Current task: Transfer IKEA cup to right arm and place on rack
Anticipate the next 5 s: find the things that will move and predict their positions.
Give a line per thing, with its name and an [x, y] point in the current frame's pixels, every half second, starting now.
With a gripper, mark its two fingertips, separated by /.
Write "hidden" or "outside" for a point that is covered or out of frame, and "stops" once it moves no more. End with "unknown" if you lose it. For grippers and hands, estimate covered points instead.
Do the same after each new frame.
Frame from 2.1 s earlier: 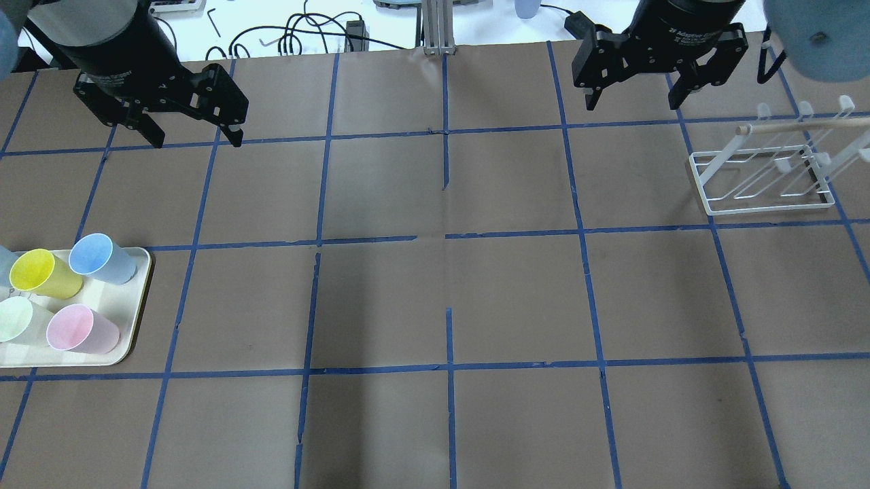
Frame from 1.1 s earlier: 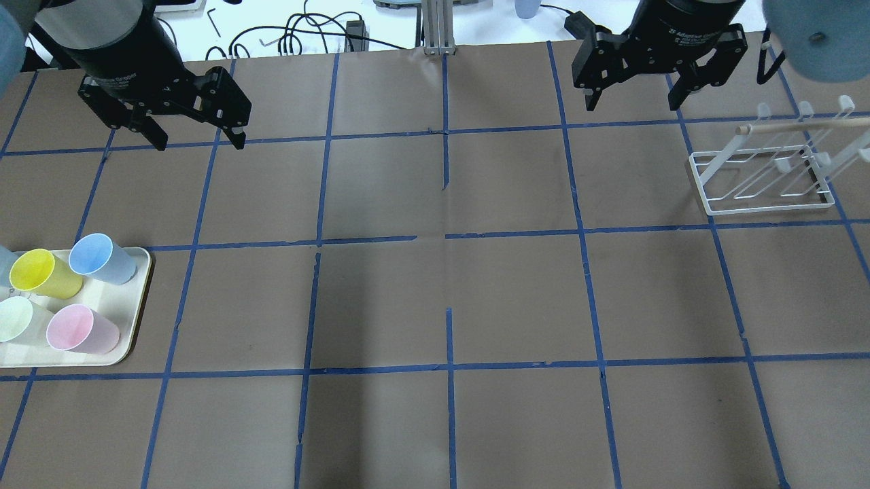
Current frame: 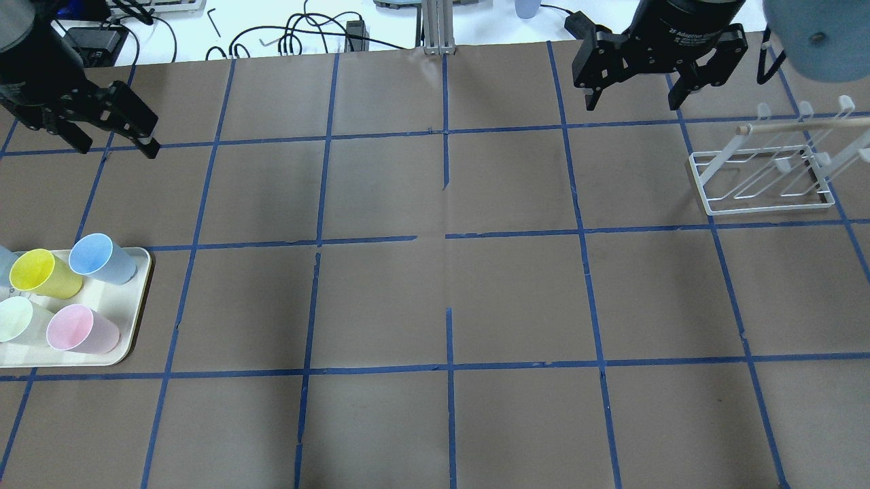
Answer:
yellow plastic cup: [46, 274] [46, 274] [46, 274] [46, 274] [46, 274] [46, 274] [46, 274] [46, 274] [46, 274] [41, 271] [29, 252]
robot's left gripper: [91, 149]/[155, 153] [19, 171]/[69, 182] outside/[27, 204] outside/[16, 227] [4, 214]/[29, 236] [9, 240]/[35, 261] [11, 244]/[36, 267] [12, 251]/[35, 270] [26, 261]/[35, 269] [26, 263]/[27, 264] [6, 247]/[7, 247]

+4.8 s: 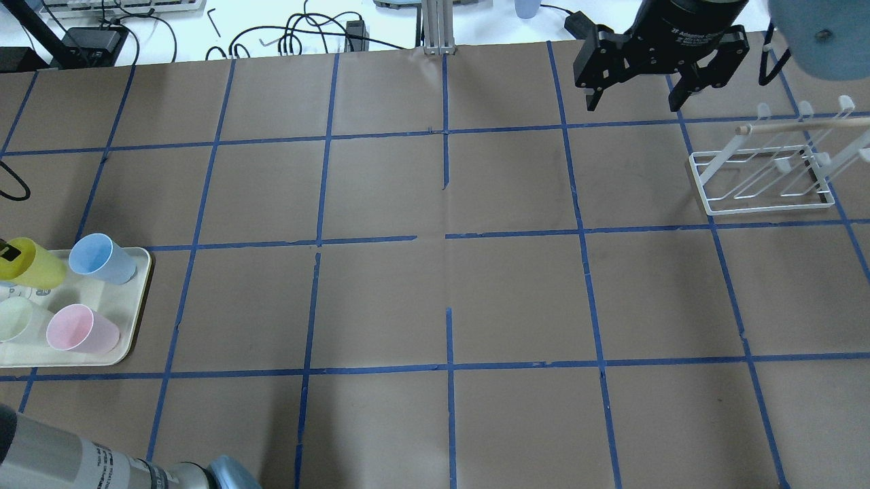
yellow plastic cup: [30, 264] [27, 226] [122, 181] [244, 148] [357, 130] [433, 119] [509, 108] [530, 95] [539, 83] stops
robot's left gripper: [13, 255]/[14, 256] [2, 218]/[3, 219] [89, 177]/[90, 177] [241, 155]/[242, 155] [351, 140]/[351, 139] [453, 120]/[453, 118] [503, 130]/[503, 129] [523, 113]/[522, 112] [532, 108]/[532, 106] stops
robot's right gripper: [594, 103]/[669, 105] [601, 102]/[677, 108] [635, 96]/[711, 115] [643, 92]/[707, 132] [620, 92]/[675, 155] [597, 71]/[645, 151] [591, 55]/[634, 141] [595, 40]/[632, 116] [592, 31]/[628, 106] [567, 36]/[604, 111] [549, 28]/[583, 104]

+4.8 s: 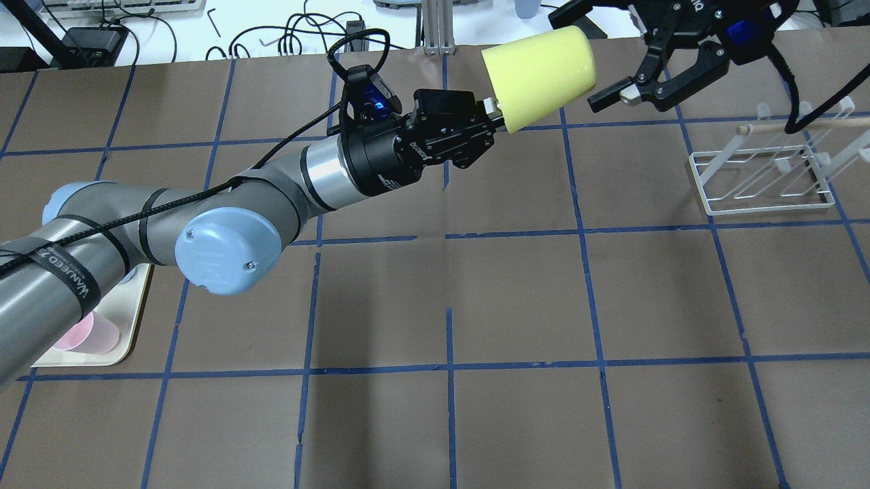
yellow plastic cup: [538, 77] [538, 80] [535, 76] [533, 75] [549, 62] [582, 53] [656, 87] [684, 119] [693, 145] [711, 151] [757, 138]
robot's left gripper: [531, 102]/[531, 101] [531, 104]/[531, 103] [532, 105]/[532, 103] [536, 113]/[531, 99] [529, 119]/[517, 85] [499, 125]/[490, 91] [456, 166]/[458, 138] [388, 205]/[409, 189] [278, 207]/[321, 208] [209, 184]/[270, 192] [211, 172]/[279, 174]
robot's right gripper: [552, 28]/[586, 104] [544, 29]/[579, 105] [542, 35]/[571, 100] [541, 42]/[565, 95] [544, 38]/[568, 92] [588, 15]/[612, 71] [654, 51]/[690, 101] [694, 87]/[744, 124] [672, 122]/[721, 145] [687, 131]/[735, 141] [751, 119]/[799, 119]

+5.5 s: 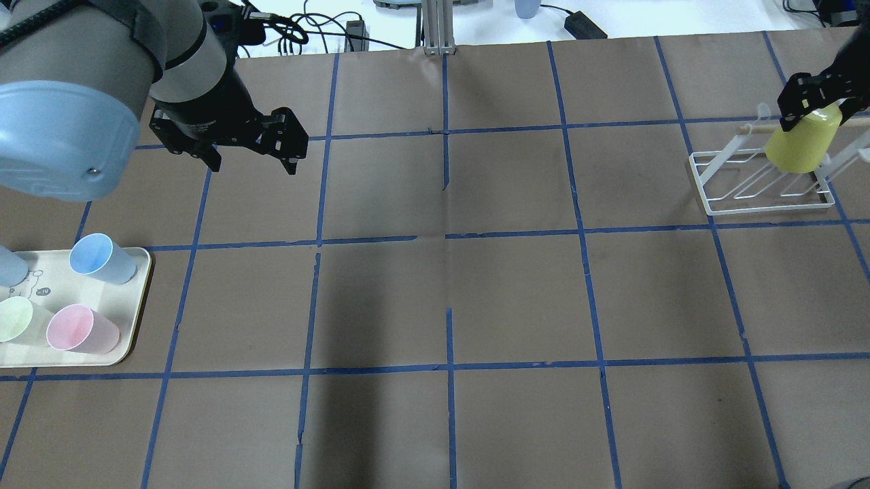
yellow plastic cup: [802, 139] [792, 145] [781, 151] [774, 156] [770, 173] [767, 181] stops
robot's left gripper: [221, 166]/[290, 169] [220, 168]/[289, 171] [219, 167]/[288, 170] [214, 164]/[283, 166] [199, 149]/[267, 154] [189, 134]/[258, 140] stops
robot's right gripper: [789, 123]/[834, 119] [775, 128]/[818, 125] [769, 135]/[811, 132] [764, 140]/[805, 136] [757, 142]/[808, 137] [765, 132]/[826, 126] [792, 126]/[862, 122] [771, 127]/[846, 124] [664, 107]/[743, 105] [587, 124]/[666, 121] [580, 121]/[659, 119]

